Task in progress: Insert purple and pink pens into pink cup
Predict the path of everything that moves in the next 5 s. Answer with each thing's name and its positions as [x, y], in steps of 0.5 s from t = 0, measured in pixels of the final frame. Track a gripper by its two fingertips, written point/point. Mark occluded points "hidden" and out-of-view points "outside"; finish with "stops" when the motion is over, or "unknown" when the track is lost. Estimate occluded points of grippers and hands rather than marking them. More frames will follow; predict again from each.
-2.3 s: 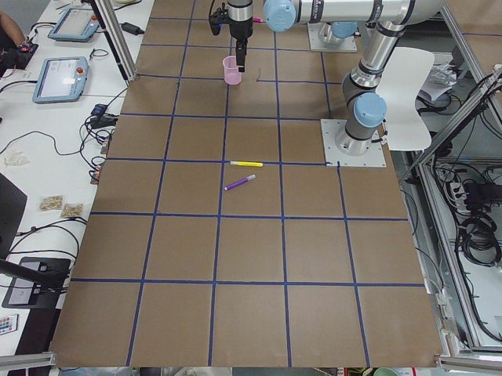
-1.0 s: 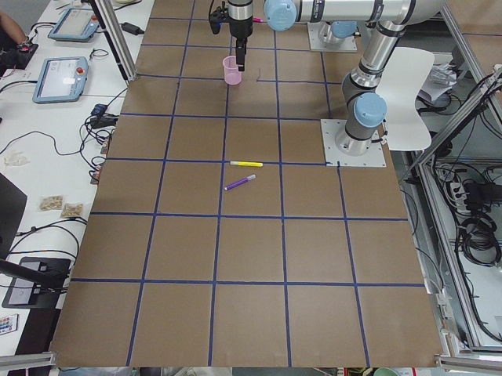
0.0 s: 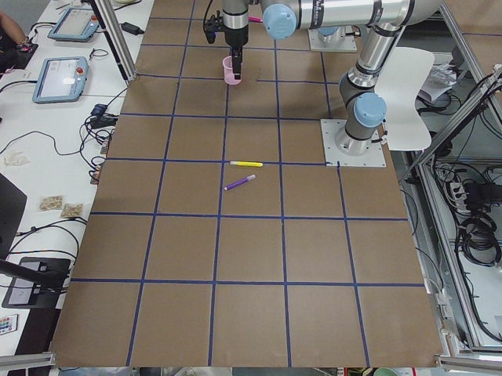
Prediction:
purple pen: [239, 183] [239, 183] [239, 183] [239, 183] [239, 183] [239, 183] [240, 183] [240, 183] [234, 176] [227, 168] [220, 160]
pink pen: [251, 19] [251, 19] [251, 19] [251, 18] [251, 17] [251, 17] [250, 13] [249, 8] [244, 19] [238, 32] [232, 45]
left gripper: [238, 79]/[237, 73] [236, 118]/[238, 113] [235, 157]/[239, 152] [234, 173]/[236, 167] [233, 182]/[233, 177] [232, 192]/[230, 186] [231, 193]/[229, 188] [230, 191]/[228, 187] [222, 183]/[221, 179] [213, 175]/[213, 170] [204, 166]/[206, 162]
right gripper: outside outside [254, 20]/[254, 16] [254, 20]/[254, 15] [254, 19]/[255, 15] [254, 19]/[255, 15] [253, 15]/[255, 11] [253, 10]/[254, 7] [247, 20]/[249, 17] [240, 33]/[243, 29] [234, 45]/[237, 42]

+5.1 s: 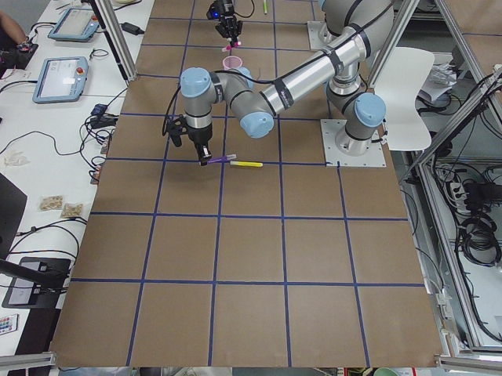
purple pen: [220, 159] [218, 157] [217, 154] [216, 154] [215, 154] [208, 145] [194, 118] [197, 86] [205, 64] [216, 57] [224, 55]
pink pen: [231, 46] [233, 52] [235, 57] hidden hidden hidden hidden hidden [233, 70] stops
left gripper: [203, 165]/[205, 161] [202, 162]/[203, 157] [201, 159]/[202, 154] [200, 158]/[201, 154] [198, 158]/[200, 153] [192, 147]/[193, 143] [179, 116]/[179, 112] [183, 83]/[184, 79] [193, 61]/[194, 57] [204, 55]/[205, 51] [213, 53]/[214, 49]
right gripper: [233, 46]/[236, 43] [233, 51]/[237, 48] [234, 55]/[238, 52] [231, 51]/[238, 49] [229, 48]/[238, 46] [227, 35]/[236, 32] [226, 13]/[234, 5] outside outside outside outside

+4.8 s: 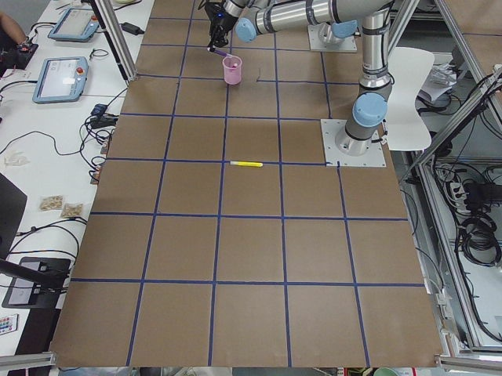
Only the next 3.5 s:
purple pen: [222, 53] [227, 58] [231, 63] [232, 67] stops
left gripper: [211, 52]/[212, 48] [216, 56]/[217, 52] [220, 59]/[220, 54] [223, 62]/[219, 53] [219, 58]/[215, 45] [216, 58]/[214, 46] [217, 63]/[217, 55] [231, 74]/[230, 67]

